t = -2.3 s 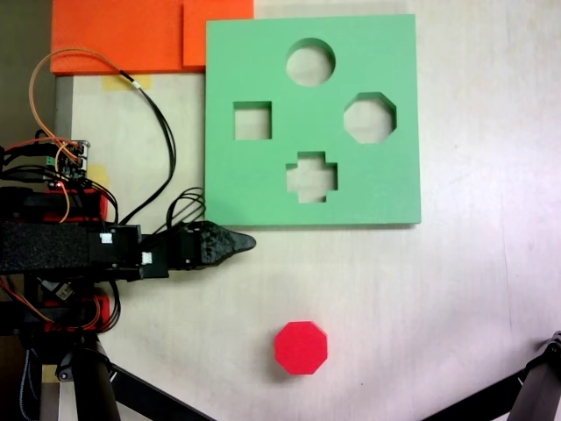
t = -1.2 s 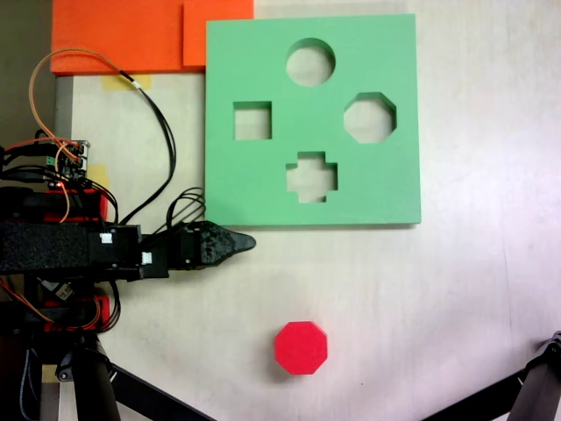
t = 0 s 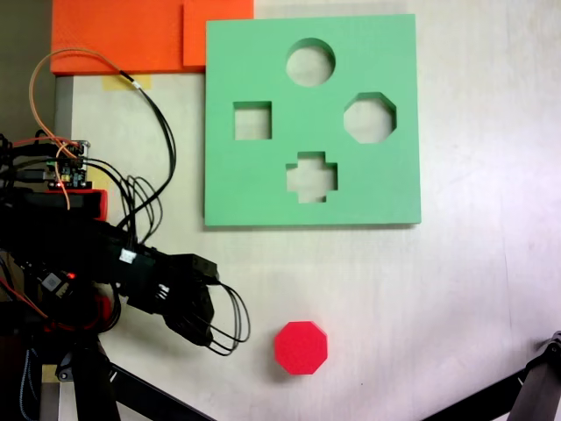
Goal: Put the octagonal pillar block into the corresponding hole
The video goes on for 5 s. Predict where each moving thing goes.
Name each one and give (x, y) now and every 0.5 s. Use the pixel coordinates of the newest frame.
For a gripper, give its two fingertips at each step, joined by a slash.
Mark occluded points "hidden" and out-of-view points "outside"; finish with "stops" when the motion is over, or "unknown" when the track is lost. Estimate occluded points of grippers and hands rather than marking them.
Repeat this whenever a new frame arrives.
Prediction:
red octagonal pillar block: (301, 348) (301, 348) (301, 348) (301, 346) (302, 343) (299, 335) (291, 319) (307, 255) (329, 178) (348, 127) (362, 114)
black robot gripper: (207, 294)/(205, 344) (268, 309)/(261, 377) (299, 321)/(293, 393) (301, 321)/(295, 385) (302, 320)/(297, 377) (298, 313)/(292, 365) (286, 296)/(276, 346) (302, 230)/(289, 281) (323, 152)/(309, 205) (341, 101)/(327, 155) (351, 92)/(339, 142)

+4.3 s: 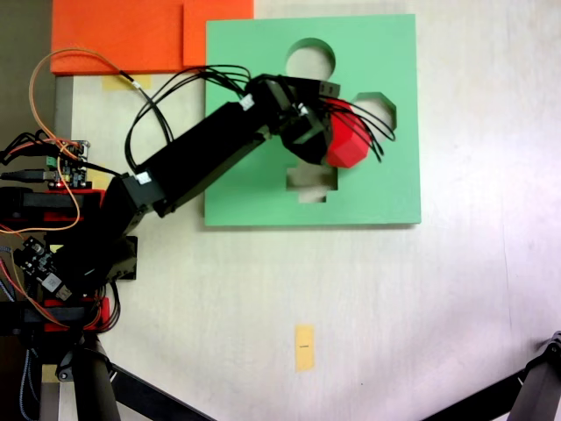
red octagonal pillar block: (343, 132) (357, 119) (368, 109) stops
black robot gripper: (337, 105)/(322, 160) (347, 95)/(334, 147) (355, 88)/(344, 137) (356, 88)/(348, 138) (356, 89)/(349, 141) (357, 90)/(351, 142) (360, 90)/(356, 142) (361, 90)/(361, 146) (363, 90)/(364, 157) (363, 86)/(365, 163) (352, 73)/(357, 150)

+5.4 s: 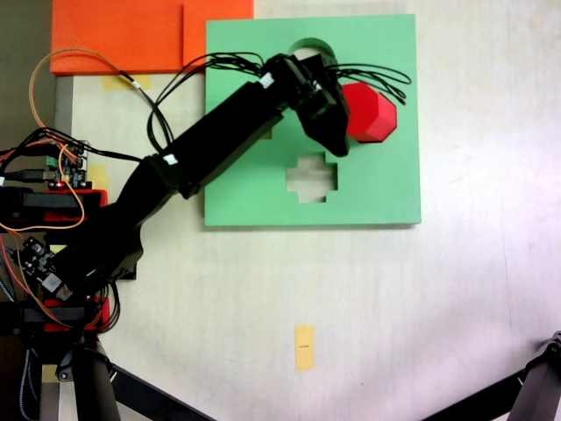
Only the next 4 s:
black robot gripper: (334, 80)/(344, 155) (344, 90)/(347, 168) (330, 81)/(342, 155) (317, 71)/(336, 143) (283, 82)/(317, 143) (280, 214)/(309, 263) (274, 239)/(298, 278) (259, 249)/(267, 260) (253, 257)/(255, 257)

